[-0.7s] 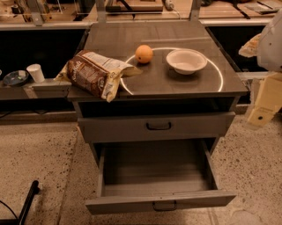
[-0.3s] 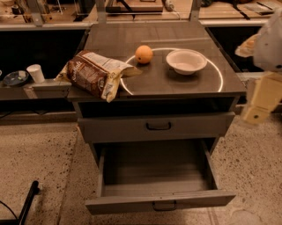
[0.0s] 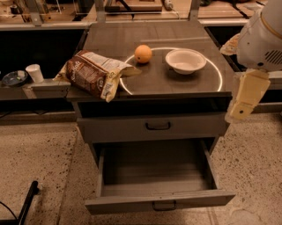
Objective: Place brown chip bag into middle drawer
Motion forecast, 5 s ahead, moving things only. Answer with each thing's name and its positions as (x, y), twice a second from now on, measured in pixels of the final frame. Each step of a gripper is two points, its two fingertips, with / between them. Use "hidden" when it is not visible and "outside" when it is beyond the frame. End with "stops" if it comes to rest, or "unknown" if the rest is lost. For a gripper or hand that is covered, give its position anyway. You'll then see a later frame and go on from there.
brown chip bag: (97, 74) (97, 74) (97, 74) (97, 74) (97, 74) (95, 75) (93, 77) (86, 88) (100, 109) (127, 136) (148, 149)
robot gripper: (232, 121)/(221, 51) (189, 105)/(178, 43) (161, 100)/(150, 44) (142, 99)/(130, 49) (122, 98)/(110, 54) (113, 92)/(106, 68) (104, 87)/(101, 82) (101, 75)/(96, 69) (114, 84)/(108, 78) (134, 109)/(128, 104) (149, 131)/(143, 125)

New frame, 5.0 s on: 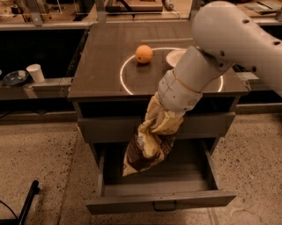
brown chip bag: (148, 149) (147, 149) (141, 154) (134, 162) (127, 171) (130, 172) (134, 173) (140, 167) (141, 165) (141, 166) (143, 174)
robot gripper: (149, 131)/(143, 125) (149, 131)/(144, 125) (148, 138)/(143, 133) (145, 150)/(141, 144) (142, 162)/(139, 156) (142, 164)/(139, 159) (141, 166)/(138, 161) (145, 161)/(142, 157) (146, 160)/(143, 155) (146, 160)/(143, 155) (149, 172)/(151, 145)

